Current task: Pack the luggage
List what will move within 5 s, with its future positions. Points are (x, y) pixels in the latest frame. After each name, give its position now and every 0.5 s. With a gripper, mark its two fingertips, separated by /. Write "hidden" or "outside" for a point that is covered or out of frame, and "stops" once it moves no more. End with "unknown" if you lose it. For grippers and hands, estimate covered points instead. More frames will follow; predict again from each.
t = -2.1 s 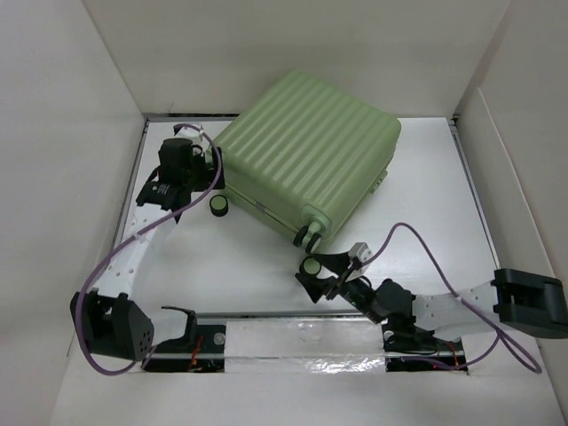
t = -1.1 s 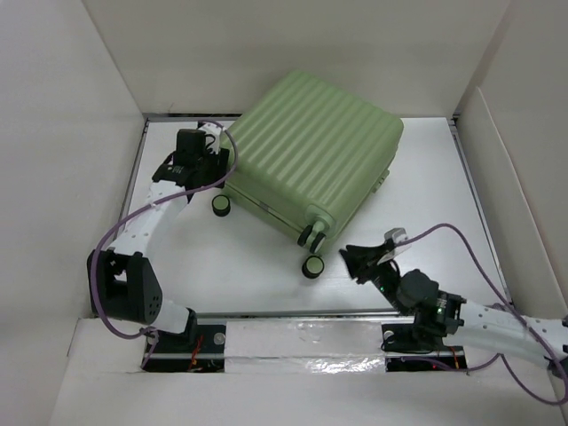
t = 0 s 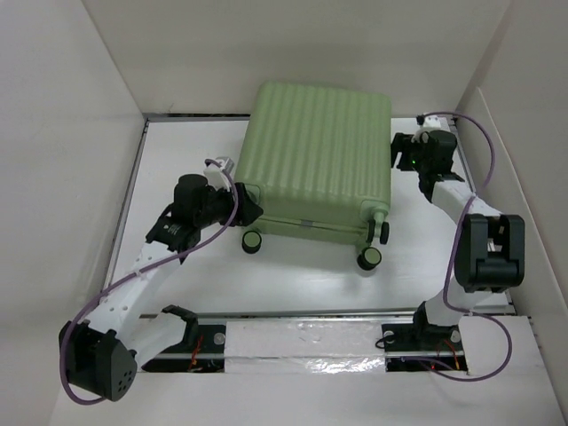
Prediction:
green ribbed suitcase: (315, 166) (294, 156) (293, 155) (295, 154) (295, 154) (295, 154) (294, 154) (294, 153) (299, 150) stops
robot's left gripper: (247, 208)/(262, 210) (256, 213)/(268, 211) (260, 209)/(269, 206) (264, 205)/(271, 201) (264, 206)/(271, 202) (262, 208)/(270, 204) (262, 208)/(270, 204) (259, 207)/(267, 203) (271, 197)/(278, 192) (270, 200)/(279, 194) (270, 202)/(278, 197)
robot's right gripper: (381, 153)/(400, 154) (355, 125)/(377, 117) (376, 125)/(389, 117) (347, 237)/(357, 232) (351, 210)/(362, 207) (350, 205)/(361, 202) (352, 201)/(358, 198) (345, 205)/(345, 205) (242, 238)/(242, 238) (285, 224)/(286, 223) (318, 202)/(333, 196)

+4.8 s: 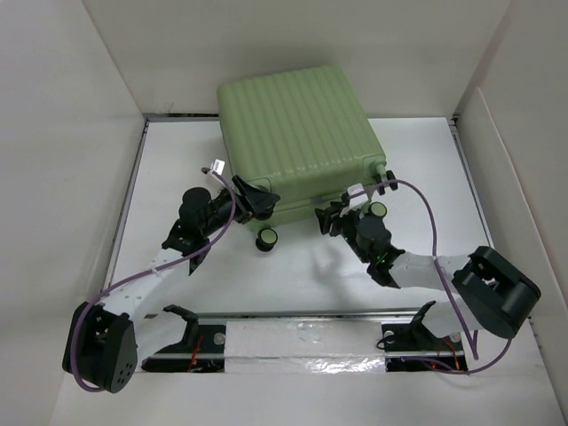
green ribbed suitcase: (301, 149) (301, 149) (304, 147) (307, 146) (306, 147) (311, 150) (342, 154) (342, 153) (343, 152) stops
robot's left gripper: (270, 201)/(278, 196) (270, 202)/(277, 197) (270, 200)/(278, 194) (280, 193)/(287, 186) (279, 197)/(287, 190) (288, 201)/(296, 195) (320, 210)/(329, 206) (323, 211)/(331, 207) (322, 208)/(330, 205) (316, 195)/(322, 189) (315, 184)/(320, 176)
robot's right gripper: (315, 208)/(330, 202) (320, 199)/(326, 196) (317, 200)/(317, 200) (208, 245)/(208, 245) (248, 264)/(248, 264) (278, 236)/(291, 226) (309, 231)/(325, 222) (306, 227)/(319, 220) (306, 221)/(306, 221) (280, 213)/(280, 213) (268, 202)/(268, 202)

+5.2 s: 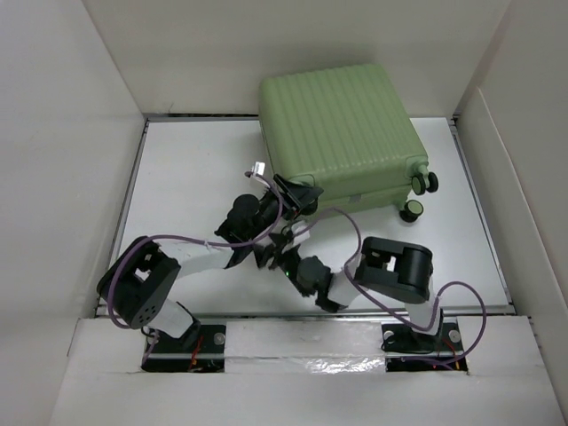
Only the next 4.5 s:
robot's left gripper: (316, 196)/(322, 188) (297, 213)/(311, 210) (261, 194)/(273, 194) (259, 218)/(265, 218) (255, 225)/(266, 224) (265, 217)/(275, 218) (274, 214)/(281, 216) (283, 215)/(285, 216) (275, 209)/(277, 210) (227, 194)/(248, 185)
robot's right gripper: (251, 239)/(268, 231) (293, 247)/(295, 245) (281, 225)/(306, 208) (264, 225)/(284, 207) (291, 213)/(297, 209) (304, 212)/(309, 208) (306, 212)/(311, 207) (309, 213)/(314, 208) (317, 221)/(321, 217) (277, 239)/(277, 239)

